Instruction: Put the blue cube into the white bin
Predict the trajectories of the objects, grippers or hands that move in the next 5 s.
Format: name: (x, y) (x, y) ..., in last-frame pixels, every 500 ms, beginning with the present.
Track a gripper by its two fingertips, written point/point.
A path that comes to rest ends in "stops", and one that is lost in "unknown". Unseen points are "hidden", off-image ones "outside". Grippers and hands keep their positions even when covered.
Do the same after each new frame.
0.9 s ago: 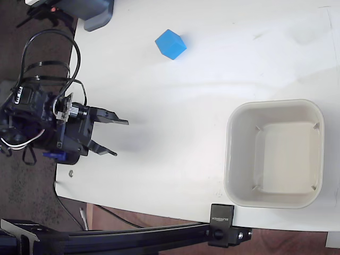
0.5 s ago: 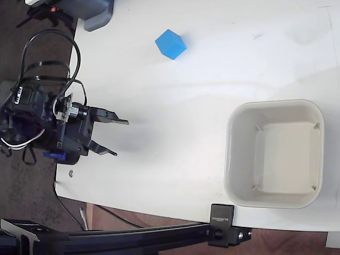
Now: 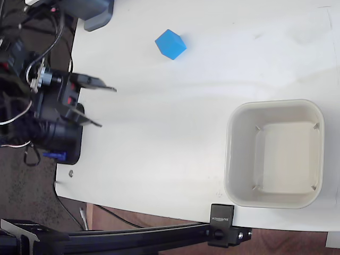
blue cube: (171, 45) (171, 45) (171, 45) (171, 45) (171, 45) (171, 45) (171, 45) (171, 45) (171, 45) (170, 47) (171, 66)
black robot gripper: (116, 90)/(101, 126) (160, 56)/(138, 84) (172, 22)/(150, 48) (169, 15)/(149, 39) (170, 20)/(148, 44) (170, 26)/(148, 49) (173, 30)/(150, 52) (177, 32)/(155, 54) (180, 35)/(159, 55) (179, 38)/(162, 56) (182, 54)/(164, 80)

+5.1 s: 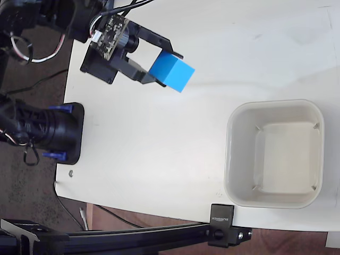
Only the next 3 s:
blue cube: (172, 71) (217, 151) (259, 150) (280, 148) (284, 150) stops
black robot gripper: (183, 57)/(165, 86) (227, 133)/(212, 170) (269, 133)/(259, 168) (258, 139)/(239, 186) (152, 118)/(138, 157) (131, 114)/(122, 146) (129, 113)/(120, 145)

